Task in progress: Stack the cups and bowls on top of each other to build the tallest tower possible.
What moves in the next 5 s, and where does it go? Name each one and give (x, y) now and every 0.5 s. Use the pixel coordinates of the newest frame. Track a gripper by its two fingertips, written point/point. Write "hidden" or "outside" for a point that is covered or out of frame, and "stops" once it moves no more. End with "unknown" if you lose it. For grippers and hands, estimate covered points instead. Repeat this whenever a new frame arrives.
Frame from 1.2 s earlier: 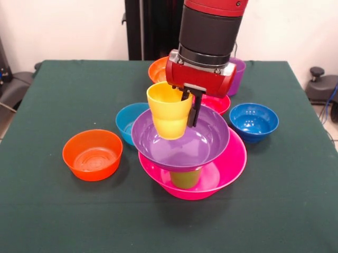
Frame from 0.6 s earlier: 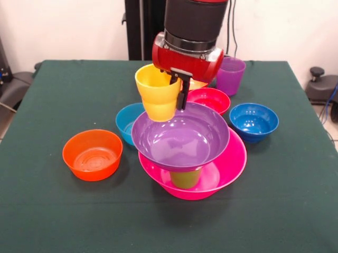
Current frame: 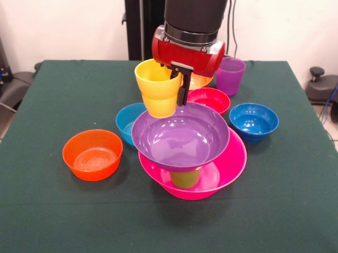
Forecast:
yellow cup: (158, 87) (162, 93) (170, 101) (177, 104) (182, 105) (183, 110) (186, 118) (193, 124) (192, 126) (187, 125) (183, 125)
gripper: (177, 104)/(177, 104) (179, 108)/(179, 108) (188, 119)/(188, 119) (197, 121)/(197, 121) (200, 121)/(200, 121) (200, 126)/(200, 126) (203, 134)/(203, 134) (209, 139)/(209, 139) (209, 141)/(209, 141) (202, 138)/(202, 138) (199, 141)/(199, 141)

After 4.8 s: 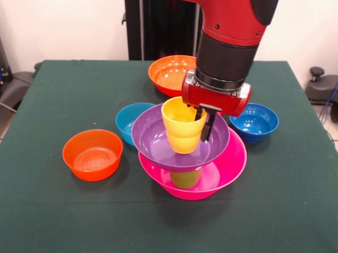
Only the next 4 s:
yellow cup: (184, 124) (183, 127) (183, 127) (182, 125) (181, 126) (179, 127) stops
gripper: (200, 139)/(200, 139) (199, 143)/(199, 143) (199, 143)/(199, 143) (197, 140)/(197, 140) (196, 141)/(196, 141) (194, 141)/(194, 141) (194, 141)/(194, 141) (194, 141)/(194, 141) (203, 144)/(182, 138)

